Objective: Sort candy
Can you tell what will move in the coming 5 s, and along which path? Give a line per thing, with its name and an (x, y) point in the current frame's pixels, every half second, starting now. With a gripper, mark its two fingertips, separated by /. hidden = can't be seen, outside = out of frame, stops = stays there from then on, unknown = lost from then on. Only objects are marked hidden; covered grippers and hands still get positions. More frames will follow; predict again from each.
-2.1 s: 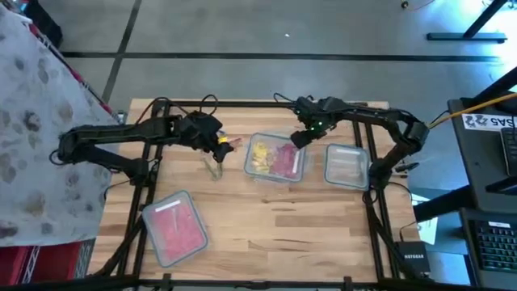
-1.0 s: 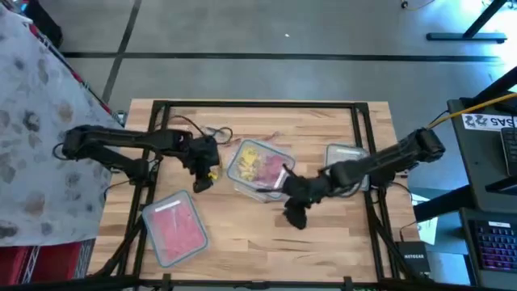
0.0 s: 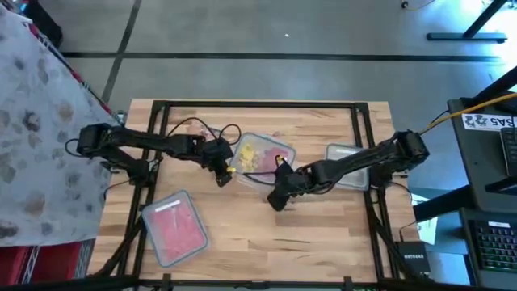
clear container of yellow and pink candy: (263, 162) (263, 163) (261, 161) (258, 158) (258, 158) (256, 154) (254, 153) (254, 155) stops
clear lid with blue rim: (263, 161) (263, 161) (261, 160) (258, 156) (258, 156) (256, 152) (253, 151) (250, 161) (249, 167) stops
left gripper: (232, 172)/(233, 167) (228, 166)/(229, 162) (225, 163)/(226, 158) (222, 162)/(224, 157) (221, 152)/(223, 147) (237, 141)/(239, 137) (237, 139)/(239, 134) (234, 153)/(237, 147) (223, 163)/(226, 157) (210, 167)/(211, 162) (209, 166)/(211, 161)
right gripper: (277, 159)/(281, 161) (281, 148)/(285, 150) (274, 142)/(278, 145) (260, 141)/(264, 143) (284, 143)/(288, 145) (280, 151)/(284, 155) (276, 151)/(279, 155) (271, 151)/(273, 156) (274, 151)/(275, 157) (281, 150)/(283, 155) (283, 152)/(285, 157)

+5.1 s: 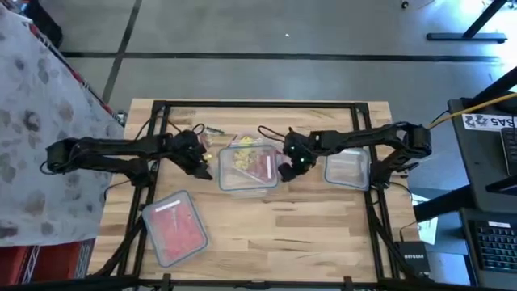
clear lid with blue rim: (249, 167) (246, 165) (248, 164) (251, 154) (252, 152) (251, 154) (249, 154) (252, 152) stops
left gripper: (210, 166)/(212, 161) (214, 160)/(215, 155) (217, 156)/(217, 150) (222, 141)/(223, 135) (224, 138)/(225, 132) (224, 139)/(225, 133) (224, 140)/(225, 135) (227, 137)/(228, 131) stops
right gripper: (284, 153)/(285, 158) (279, 150)/(280, 155) (280, 152)/(281, 157) (281, 150)/(283, 154) (281, 149)/(283, 154) (280, 150)/(282, 155) (277, 150)/(278, 155) (278, 147)/(280, 152) (279, 148)/(281, 153) (284, 147)/(285, 152) (284, 141)/(285, 146)

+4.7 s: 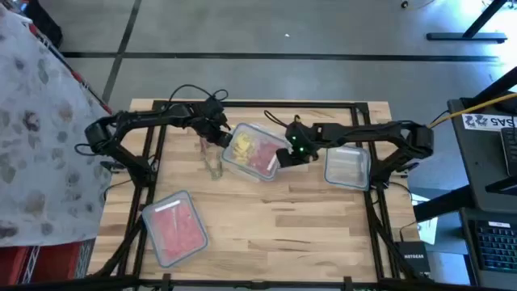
clear container of yellow and pink candy: (255, 154) (254, 154) (254, 154) (254, 154) (254, 156) (256, 166) (255, 170) stops
clear lid with blue rim: (255, 152) (254, 153) (254, 154) (254, 154) (255, 155) (256, 166) (255, 169) stops
left gripper: (230, 137)/(233, 132) (228, 133)/(230, 128) (230, 134)/(232, 129) (238, 142)/(241, 137) (244, 149)/(246, 144) (247, 157)/(249, 152) (249, 164)/(251, 159) (255, 169)/(258, 164) (257, 170)/(259, 165) stops
right gripper: (287, 146)/(288, 151) (282, 137)/(283, 142) (275, 139)/(277, 144) (278, 136)/(280, 141) (283, 135)/(285, 139) (283, 166)/(286, 171) (282, 153)/(284, 158) (275, 149)/(277, 154) stops

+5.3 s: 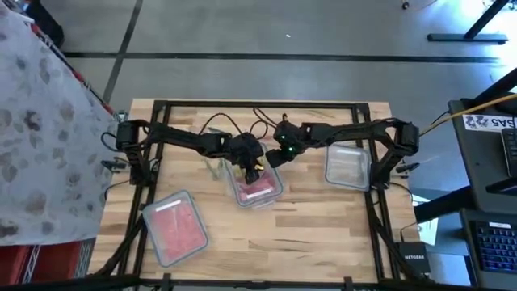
left gripper: (259, 173)/(262, 168) (258, 174)/(261, 169) (258, 174)/(261, 169) (258, 174)/(261, 169) (261, 176)/(264, 171) (263, 177)/(265, 172) (259, 175)/(262, 171) (257, 175)/(260, 170) (246, 172)/(249, 167) (249, 174)/(252, 169) (253, 175)/(255, 171)
right gripper: (275, 148)/(278, 153) (275, 148)/(278, 153) (274, 150)/(276, 155) (271, 152)/(274, 157) (276, 152)/(278, 160) (279, 151)/(282, 162) (280, 151)/(283, 162) (283, 158)/(285, 166) (279, 155)/(281, 161) (276, 165)/(277, 169) (277, 165)/(278, 168)

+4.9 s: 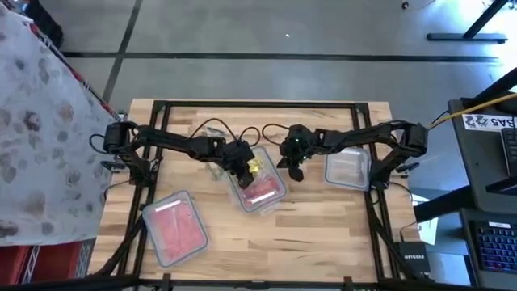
clear container of yellow and pink candy: (254, 179) (254, 179) (254, 179) (255, 176) (262, 185) (278, 205) stops
clear lid with blue rim: (255, 179) (255, 179) (254, 180) (256, 176) (262, 186) (278, 206) stops
left gripper: (252, 175)/(254, 171) (257, 175)/(259, 171) (262, 175)/(264, 170) (255, 166)/(257, 161) (245, 184)/(247, 179) (253, 219)/(255, 213) (251, 209)/(254, 203) (250, 198)/(252, 193) (246, 192)/(249, 188) (254, 196)/(256, 192) (255, 208)/(257, 203)
right gripper: (277, 165)/(278, 168) (275, 165)/(276, 168) (277, 156)/(279, 158) (280, 154)/(281, 157) (283, 175)/(284, 177) (291, 205)/(292, 208) (297, 212)/(299, 216) (304, 219)/(306, 225) (305, 221)/(308, 227) (305, 222)/(307, 228) (299, 222)/(302, 227)

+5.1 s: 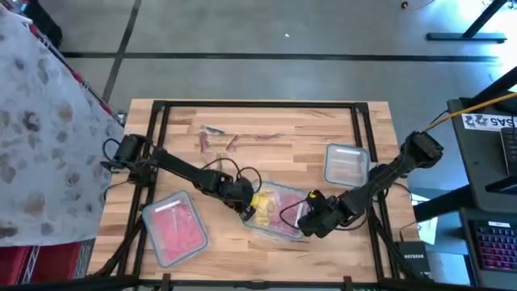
clear container of yellow and pink candy: (276, 209) (273, 203) (271, 196) (269, 192) (269, 192) (269, 192) (268, 190) (267, 192) (267, 192) (265, 193) (279, 201)
clear lid with blue rim: (276, 210) (273, 203) (271, 196) (269, 192) (269, 192) (270, 192) (268, 191) (267, 193) (267, 193) (265, 194) (279, 202)
left gripper: (254, 211)/(257, 206) (254, 209)/(257, 205) (254, 208)/(256, 203) (257, 200)/(259, 196) (264, 188)/(267, 184) (268, 195)/(270, 190) (269, 203)/(271, 198) (267, 206)/(270, 201) (267, 206)/(270, 201) (267, 209)/(270, 205) (275, 213)/(277, 209)
right gripper: (298, 221)/(301, 227) (297, 213)/(299, 218) (295, 204)/(297, 210) (292, 199)/(295, 204) (288, 199)/(290, 203) (287, 197)/(289, 202) (290, 197)/(292, 202) (300, 216)/(302, 221) (287, 208)/(288, 213) (287, 204)/(288, 209) (287, 202)/(289, 205)

